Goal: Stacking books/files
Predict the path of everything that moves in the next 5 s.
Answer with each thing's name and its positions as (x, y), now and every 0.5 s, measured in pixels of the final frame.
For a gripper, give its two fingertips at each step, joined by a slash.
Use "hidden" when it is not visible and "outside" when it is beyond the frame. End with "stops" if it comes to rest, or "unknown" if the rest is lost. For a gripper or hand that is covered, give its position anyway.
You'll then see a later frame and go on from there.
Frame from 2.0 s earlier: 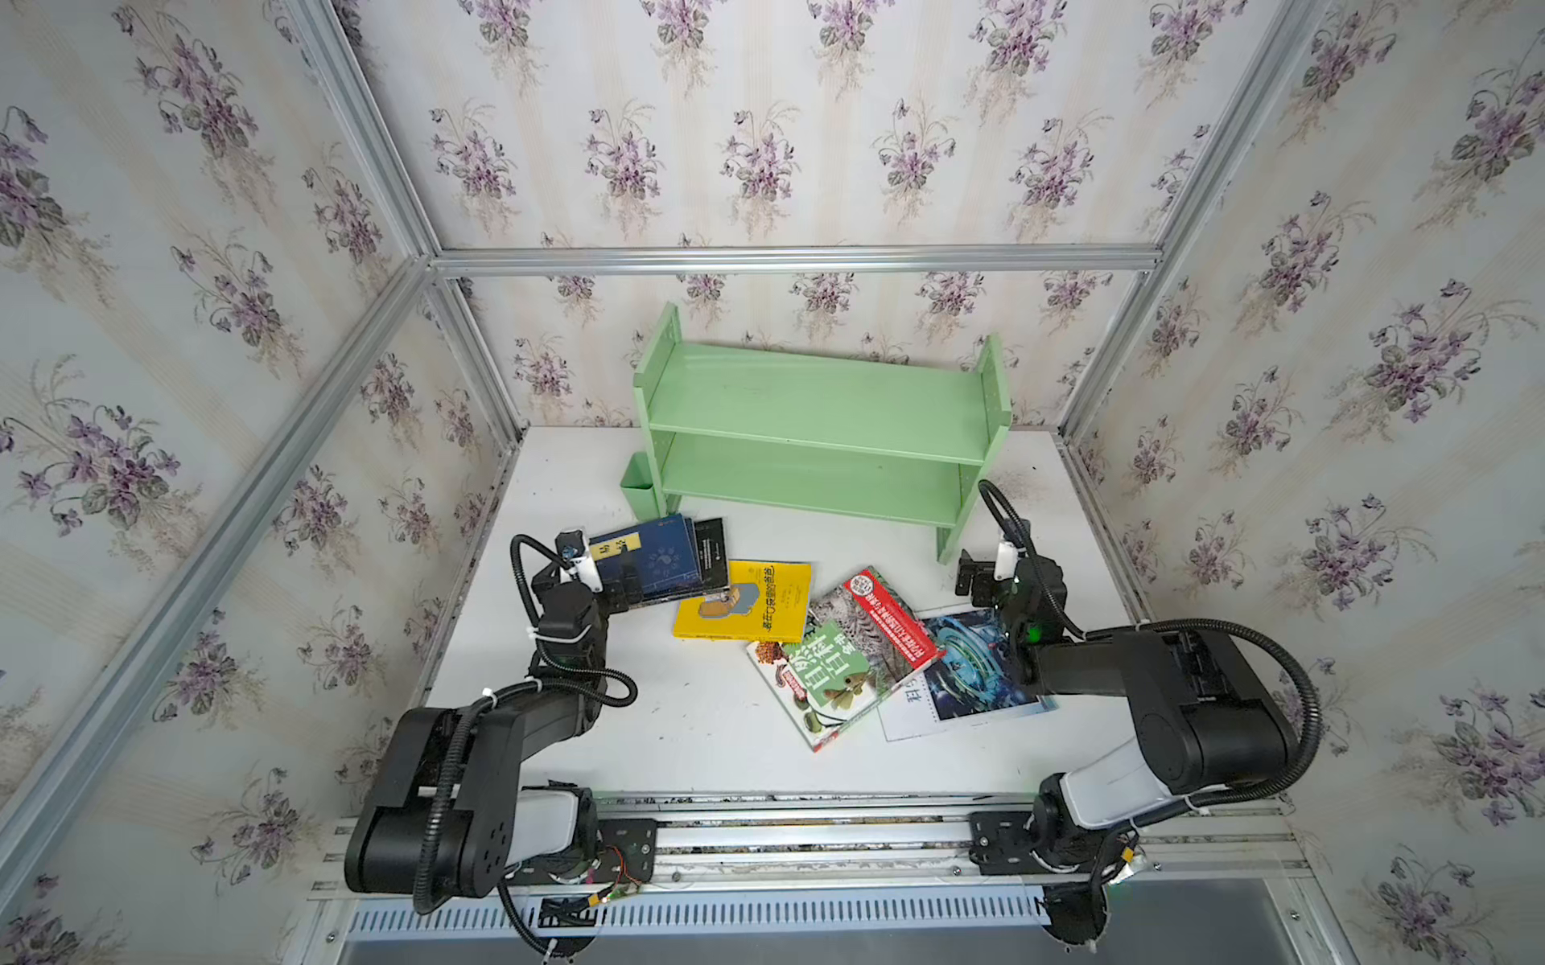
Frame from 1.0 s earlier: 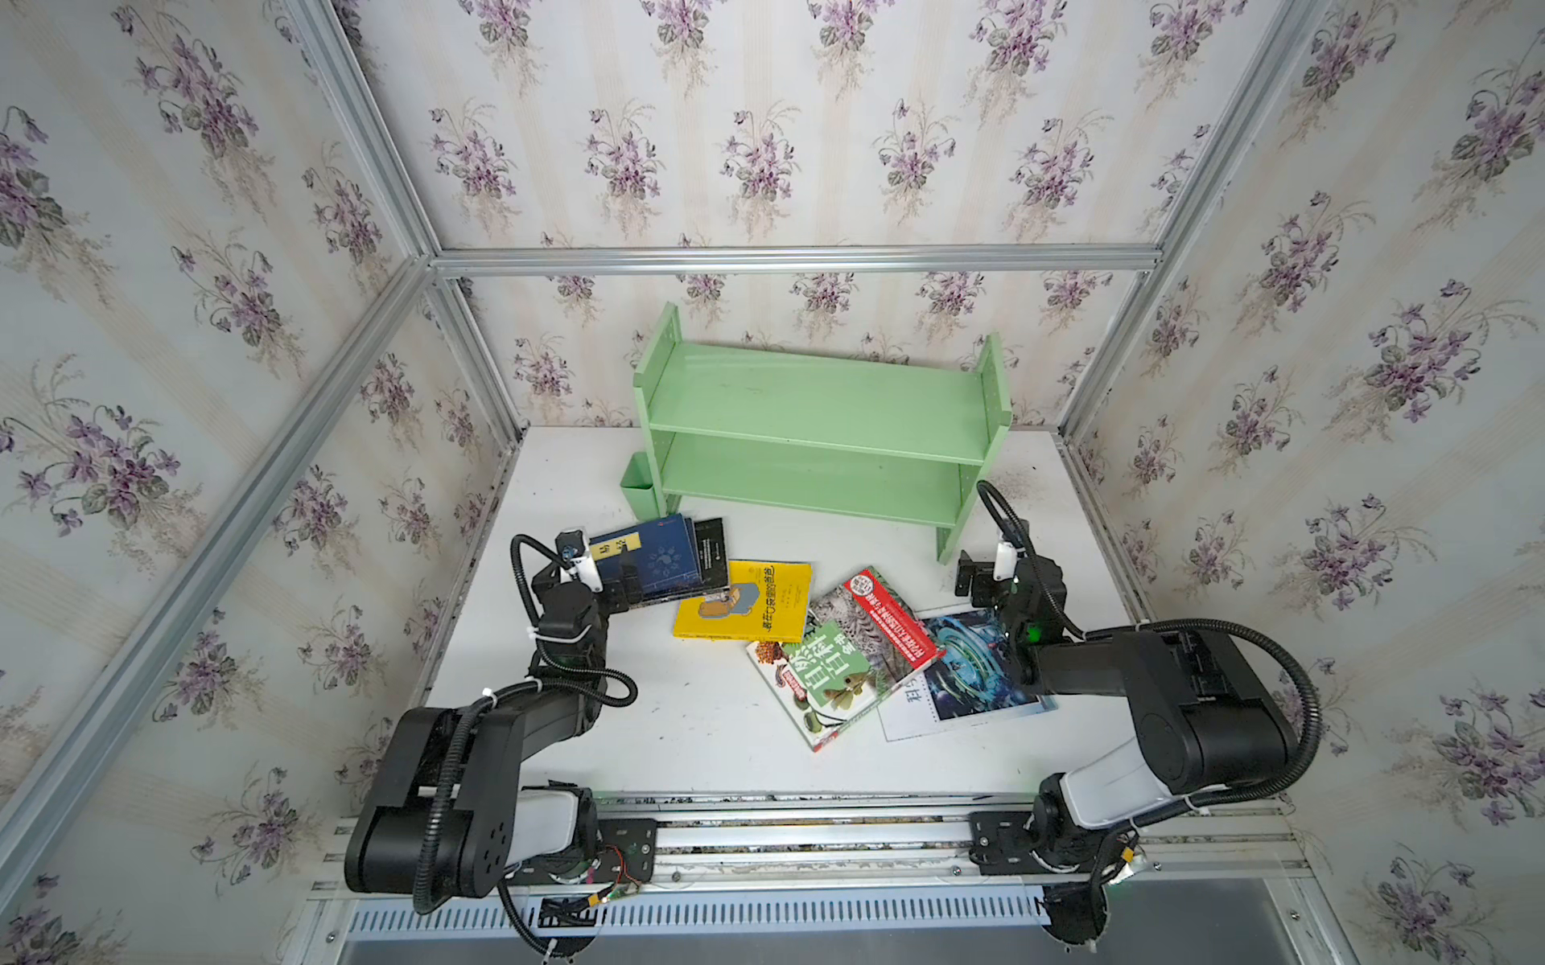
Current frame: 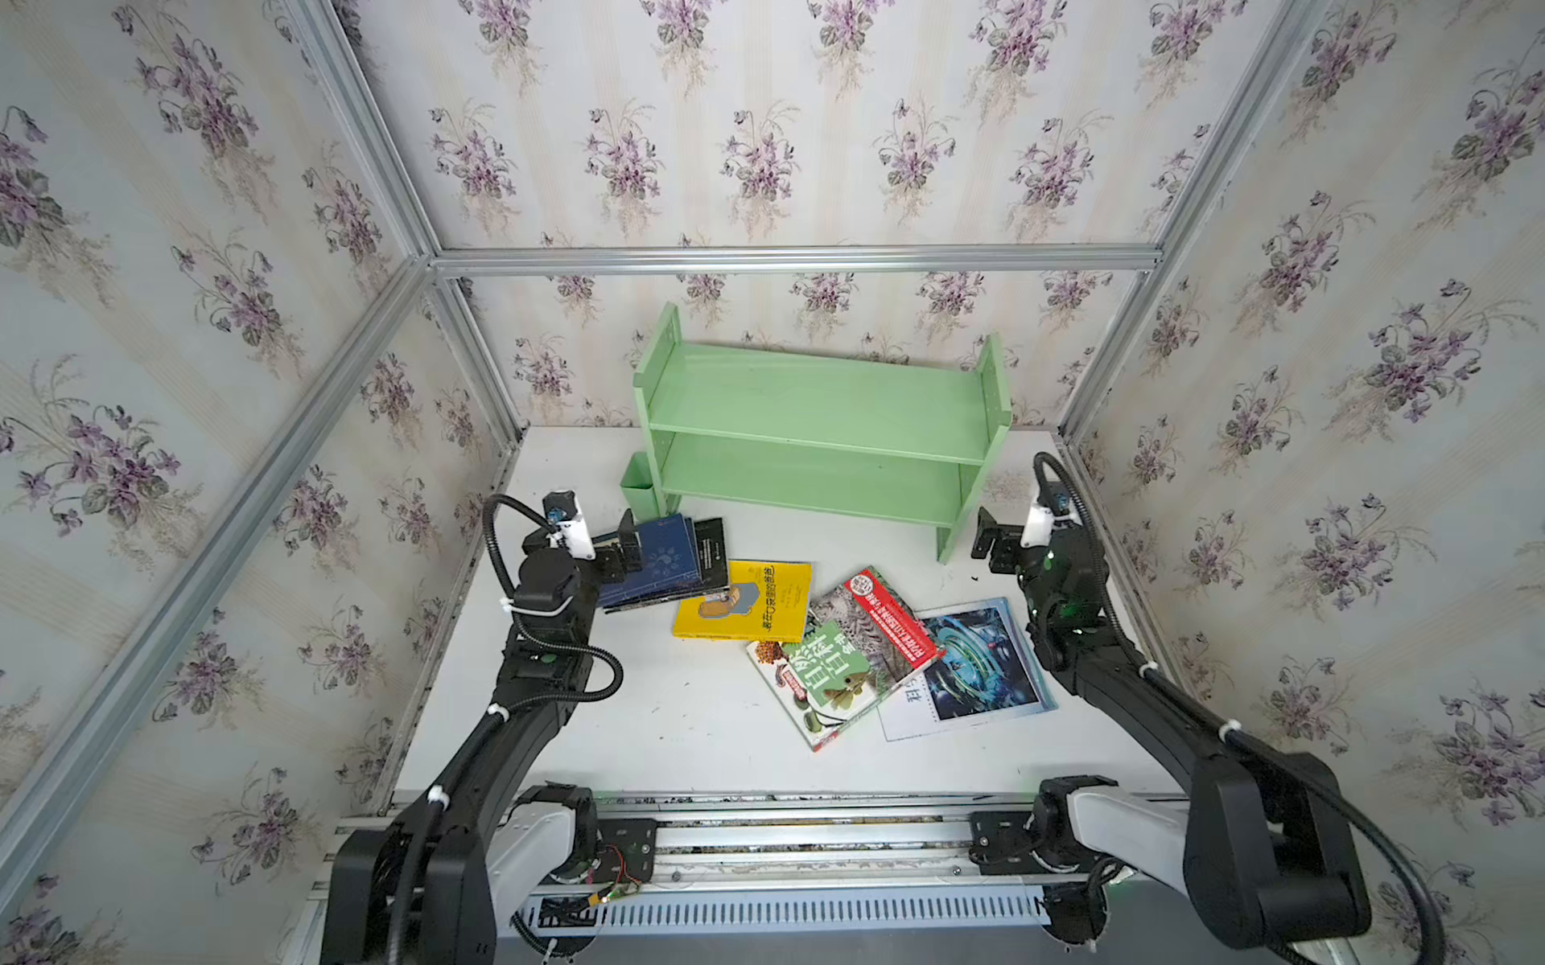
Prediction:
red and green book: (842, 654) (842, 654) (842, 654) (842, 654) (842, 654) (842, 654) (806, 647) (774, 636) stops
yellow book: (744, 601) (744, 601) (744, 601) (744, 601) (744, 601) (744, 601) (741, 598) (721, 600) stops
left gripper: (630, 509)/(625, 540) (678, 492)/(635, 502) (735, 492)/(685, 488) (758, 514)/(719, 495) (760, 560)/(729, 533) (777, 627)/(753, 593) (772, 639)/(751, 606) (780, 623)/(757, 593) (855, 626)/(839, 591) (940, 624)/(935, 586) (956, 620)/(957, 584)
right gripper: (982, 507)/(975, 550) (917, 526)/(956, 526) (857, 518)/(906, 514) (925, 567)/(937, 536) (925, 625)/(946, 591) (900, 644)/(922, 613) (847, 625)/(869, 593) (813, 585)/(839, 559) (924, 580)/(949, 552) (997, 632)/(1022, 601) (994, 665)/(1019, 656)

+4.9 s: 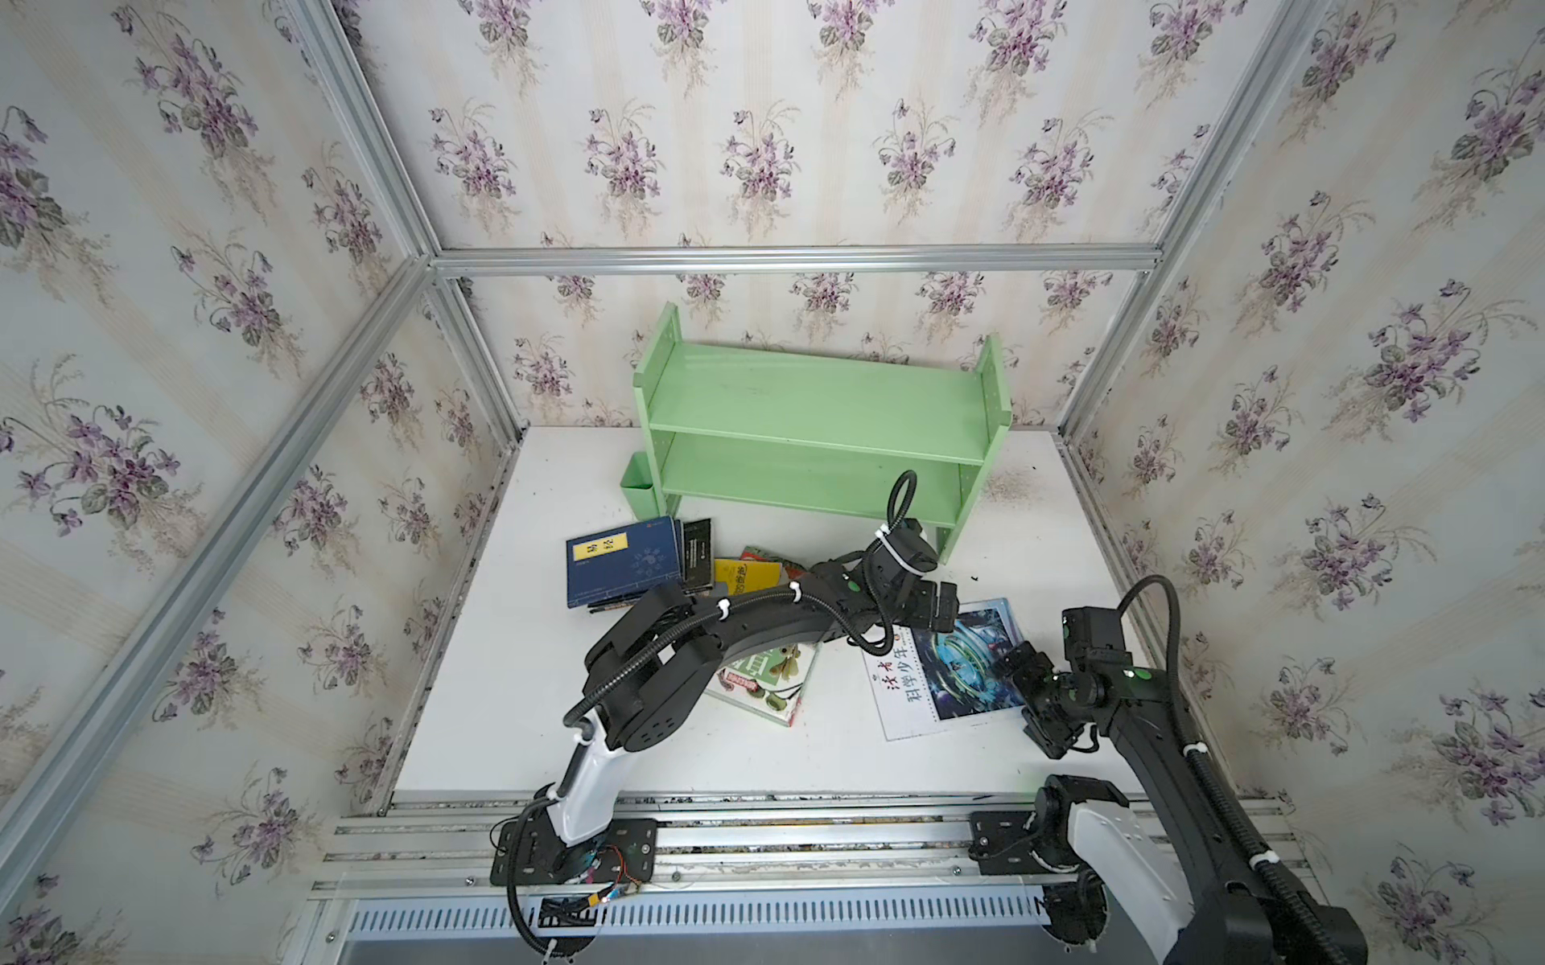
blue and white magazine: (951, 668) (942, 659) (951, 654) (973, 633) (1016, 586) (1072, 359) (896, 244) (893, 310) (890, 375) (888, 415) (882, 413)
left gripper: (956, 620)/(956, 584) (956, 620)/(958, 586) (964, 611)/(960, 579) (947, 583)/(932, 557) (896, 526)/(859, 514) (816, 446)/(763, 446) (787, 427)/(734, 427) (793, 430)/(750, 445) (798, 433)/(765, 462) (814, 437)/(789, 475) (818, 445)/(805, 461)
right gripper: (995, 668)/(1024, 642) (990, 654)/(999, 712) (993, 666)/(1002, 700) (1007, 647)/(1017, 667) (1038, 581)/(1050, 603) (1094, 367)/(1106, 393) (929, 265)/(939, 292) (916, 333)/(924, 356) (903, 401)/(909, 420) (896, 441)/(900, 458) (896, 443)/(894, 462)

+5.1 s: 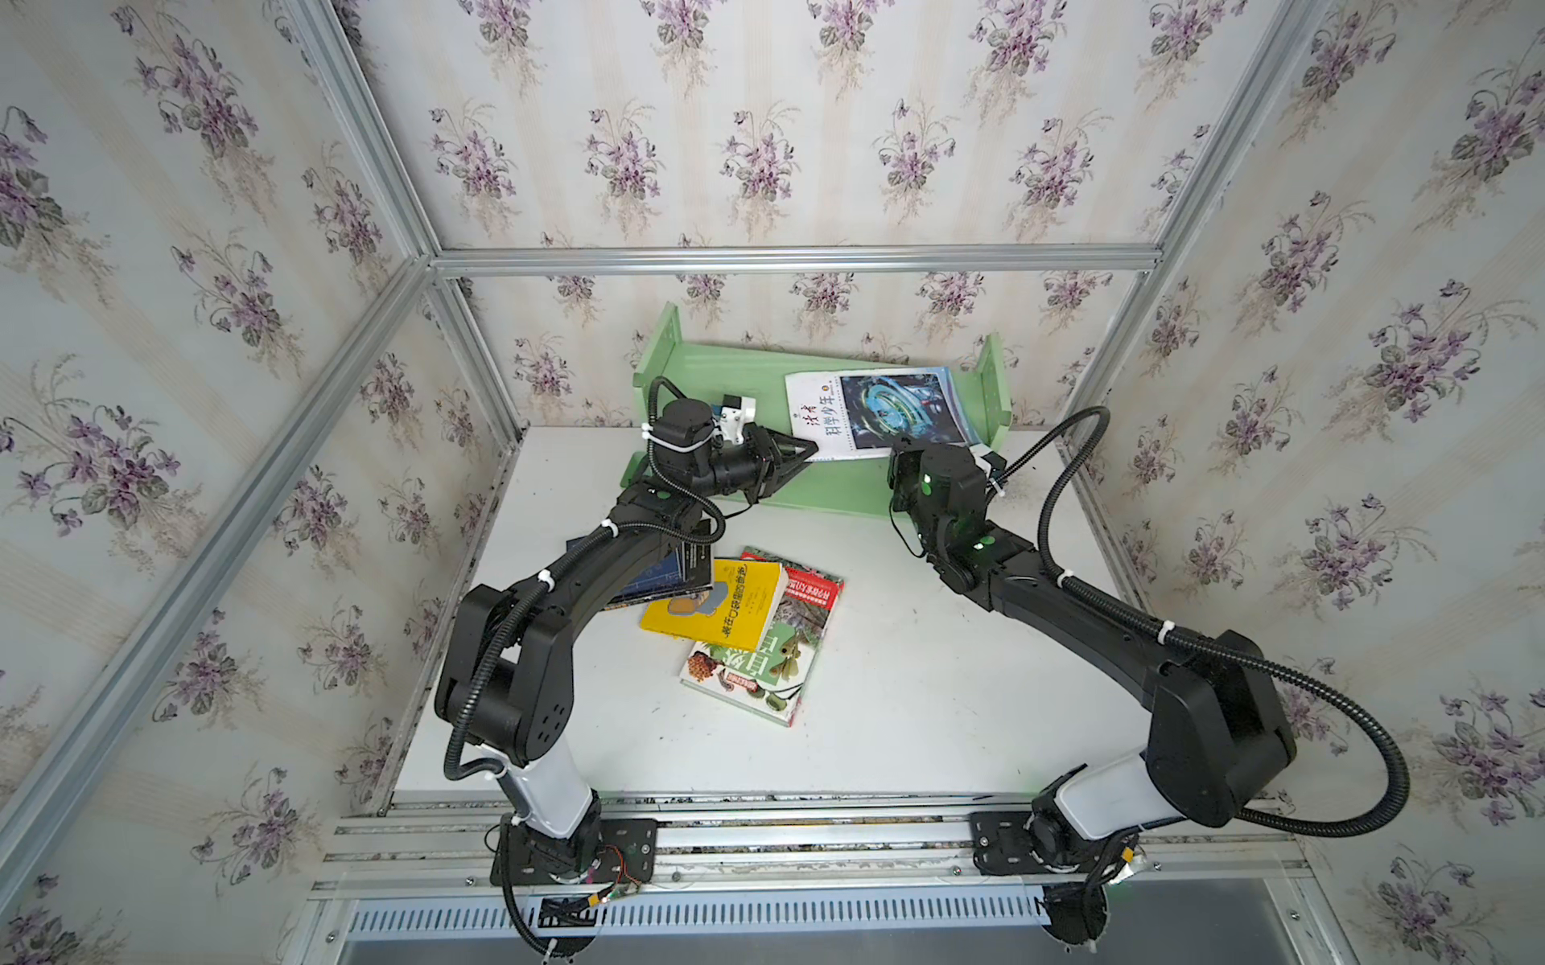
left gripper: (818, 446)/(809, 458) (829, 427)/(821, 438) (830, 418)/(823, 428) (818, 410)/(811, 422) (823, 420)/(816, 429) (823, 420)/(816, 429) (818, 406)/(802, 428) (801, 398)/(778, 427) (790, 407)/(753, 400) (754, 487)/(716, 468) (721, 582)/(689, 562)
right gripper: (896, 444)/(893, 463) (975, 449)/(967, 474) (995, 448)/(984, 476) (978, 437)/(968, 466) (970, 434)/(958, 461) (958, 441)/(949, 468) (957, 436)/(945, 463) (957, 434)/(945, 461) (953, 413)/(944, 443) (928, 460)/(940, 505) (883, 541)/(897, 581)

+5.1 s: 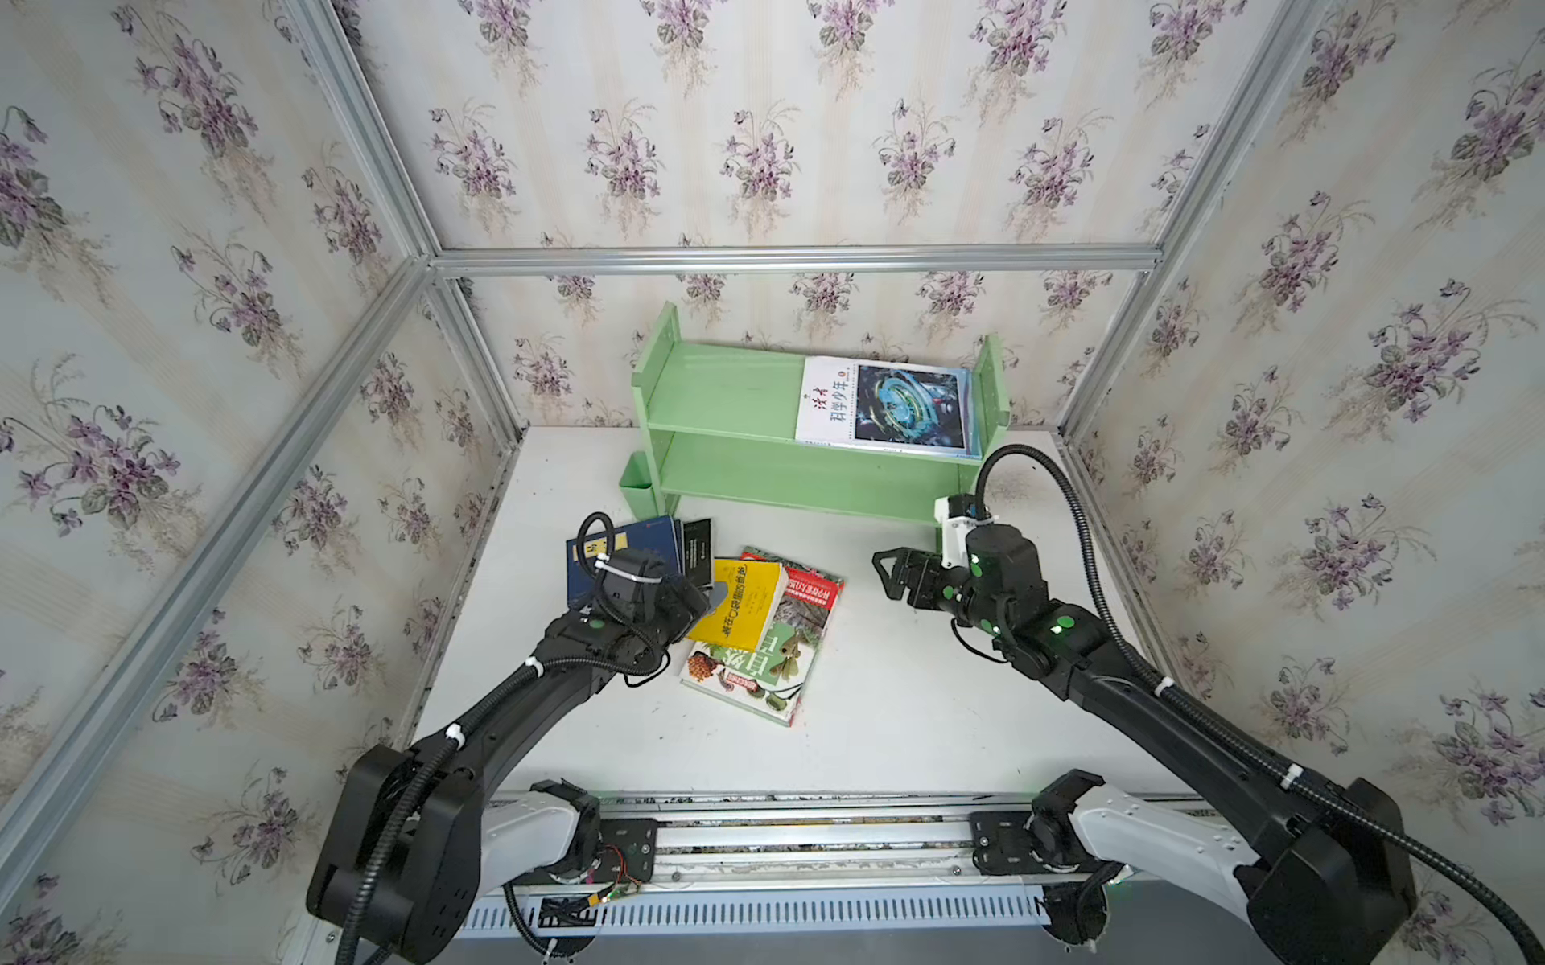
red and green book: (763, 634) (763, 634) (763, 634) (763, 634) (761, 634) (763, 631) (778, 614) (792, 608) (799, 612) (810, 601) (854, 532)
yellow book: (712, 601) (712, 601) (712, 601) (705, 601) (670, 604) (641, 605) stops
dark blue book with yellow label: (625, 562) (625, 562) (625, 562) (620, 560) (595, 552) (574, 545) stops
black book: (652, 565) (652, 565) (652, 565) (647, 563) (623, 557) (603, 552) stops
left gripper: (715, 601)/(683, 581) (762, 593)/(734, 569) (809, 585)/(785, 557) (838, 581)/(817, 551) (791, 591)/(772, 566) (757, 598)/(741, 578) (775, 597)/(763, 574) (790, 596)/(777, 572) (794, 598)/(774, 573) (787, 593)/(760, 568) (759, 540)/(717, 521)
right gripper: (874, 557)/(888, 596) (860, 570)/(869, 607) (846, 583)/(850, 618) (834, 593)/(834, 627) (829, 589)/(828, 623) (822, 587)/(823, 620) (806, 589)/(822, 618) (799, 595)/(824, 620) (809, 604)/(831, 623) (825, 599)/(845, 618) (867, 533)/(890, 559)

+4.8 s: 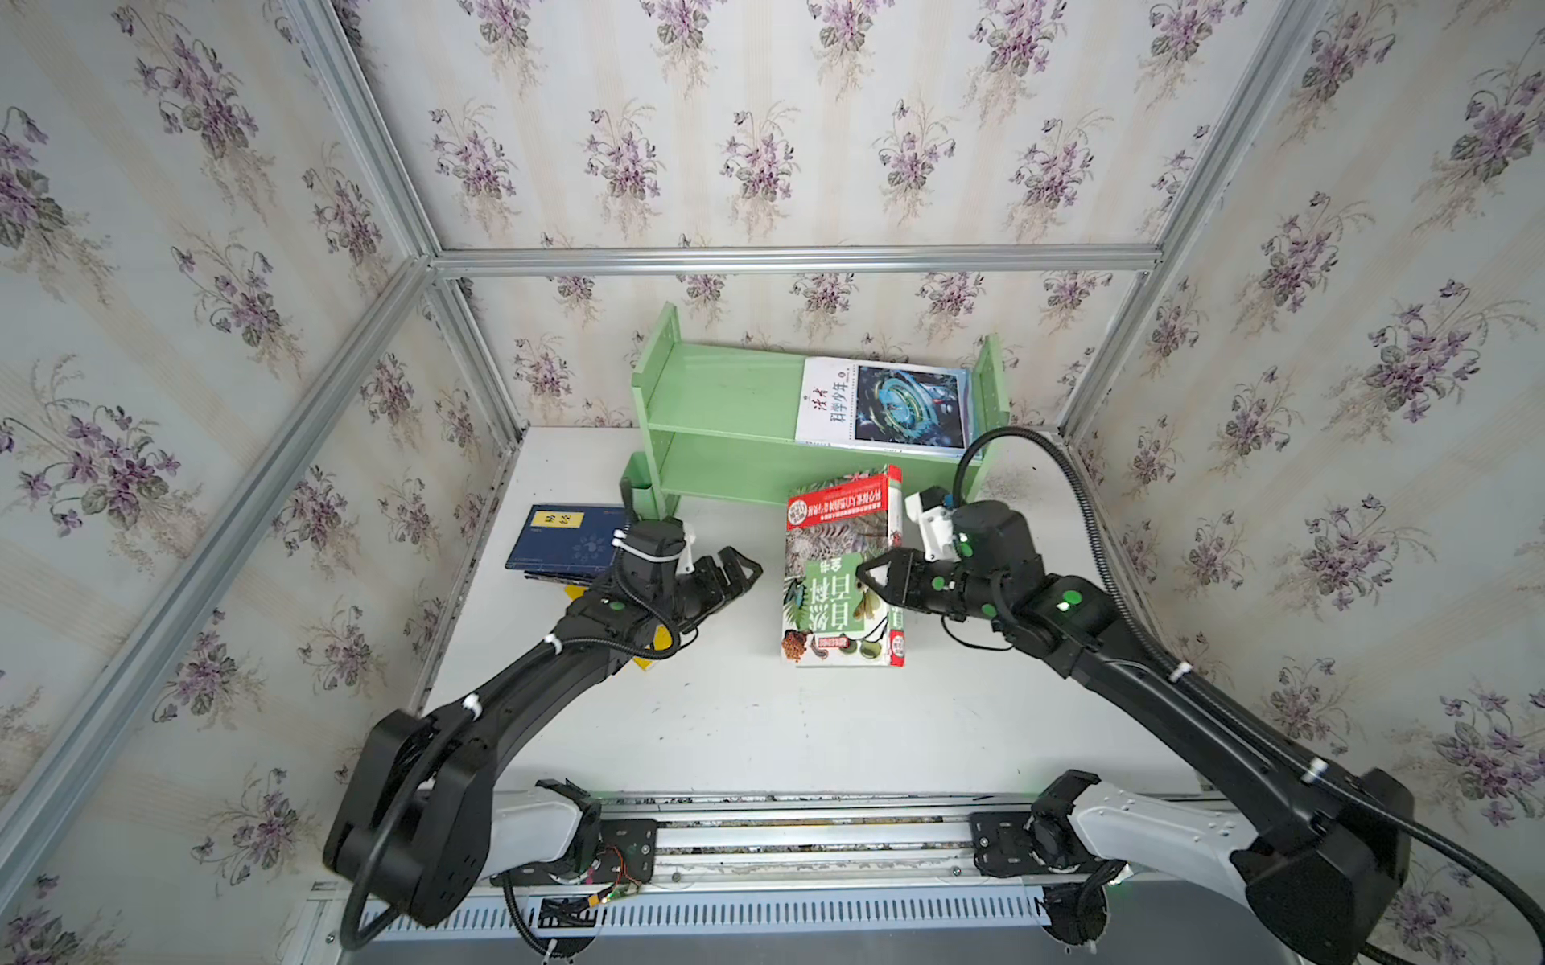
red and green book: (845, 569) (872, 458) (888, 380) (894, 342) (899, 304) (902, 286) (905, 280) (882, 309) (876, 319) (872, 325) (880, 363)
left gripper: (763, 569)/(727, 548) (750, 480)/(697, 467) (761, 417)/(707, 420) (798, 386)/(763, 409) (835, 355)/(819, 399) (853, 335)/(842, 384) (857, 337)/(838, 375) (825, 342)/(806, 378) (817, 350)/(796, 386) (812, 358)/(790, 395) (790, 341)/(777, 391)
right gripper: (857, 569)/(879, 593) (888, 459)/(912, 491) (906, 384)/(925, 421) (907, 350)/(916, 389) (907, 315)/(906, 356) (906, 300)/(897, 341) (912, 299)/(900, 340) (961, 318)/(963, 369) (958, 324)/(970, 376) (945, 328)/(966, 378) (948, 364)/(963, 412)

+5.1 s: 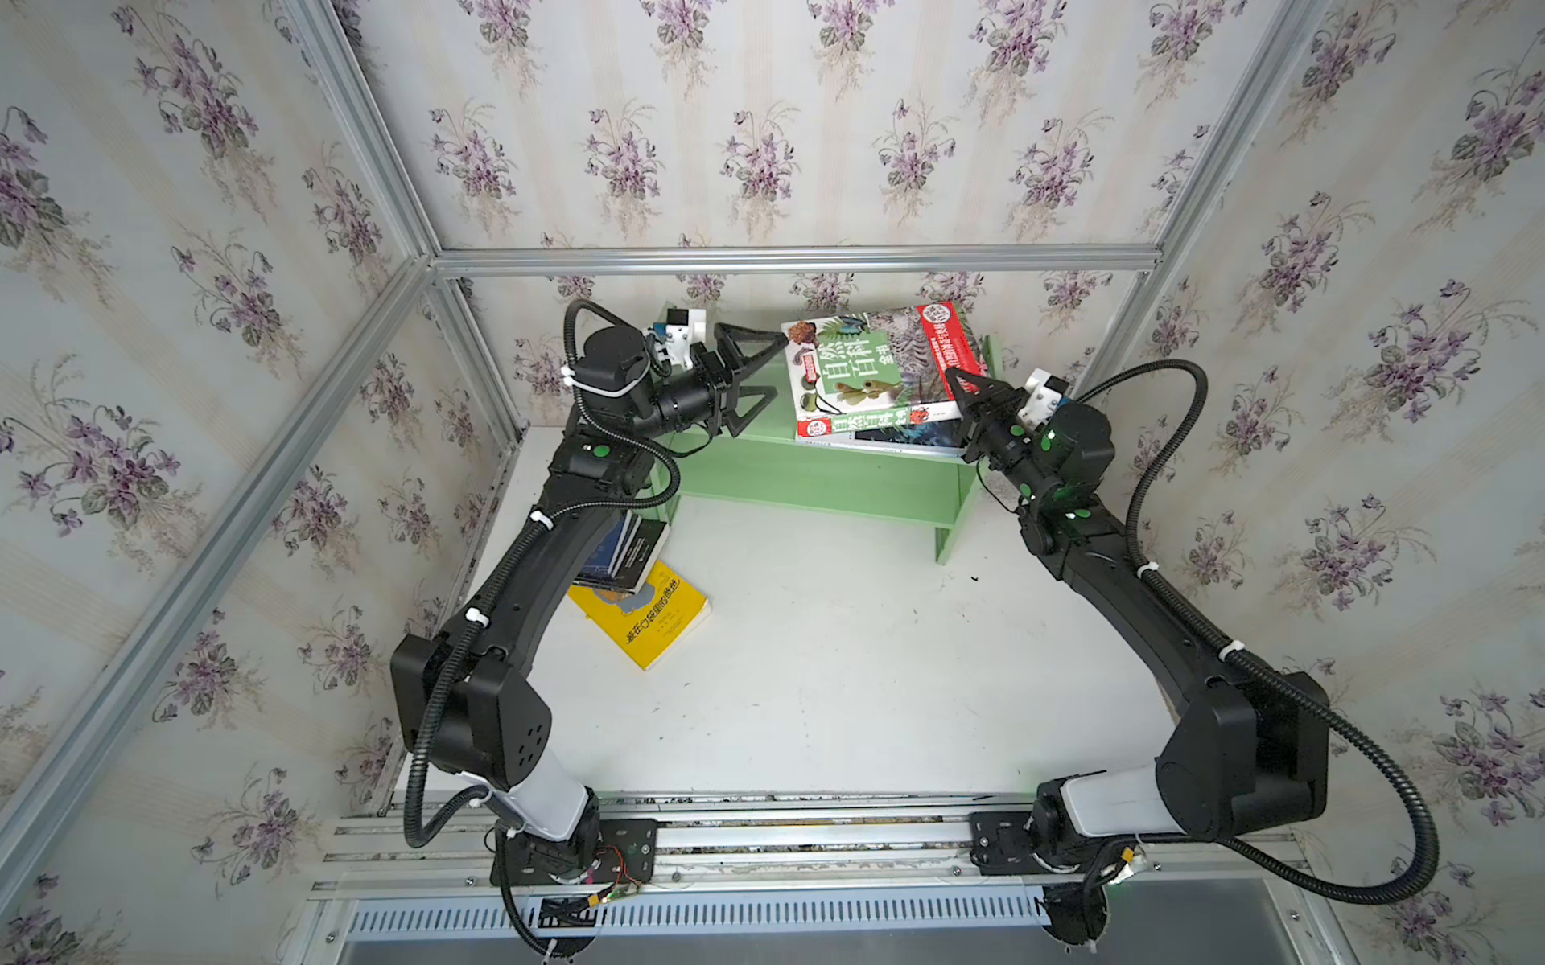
left gripper: (787, 338)/(775, 391) (804, 367)/(789, 420) (831, 362)/(814, 411) (840, 364)/(821, 408) (836, 370)/(818, 408) (831, 377)/(814, 408) (841, 385)/(824, 412) (855, 392)/(838, 419) (857, 398)/(840, 425) stops
right gripper: (949, 369)/(963, 417) (946, 369)/(961, 415) (950, 360)/(959, 410) (969, 364)/(975, 414) (998, 376)/(1004, 424) (1027, 388)/(1032, 435) (1009, 387)/(1012, 431) (985, 393)/(991, 428) (963, 403)/(973, 434) (949, 417)/(954, 446) (946, 425)/(949, 454)

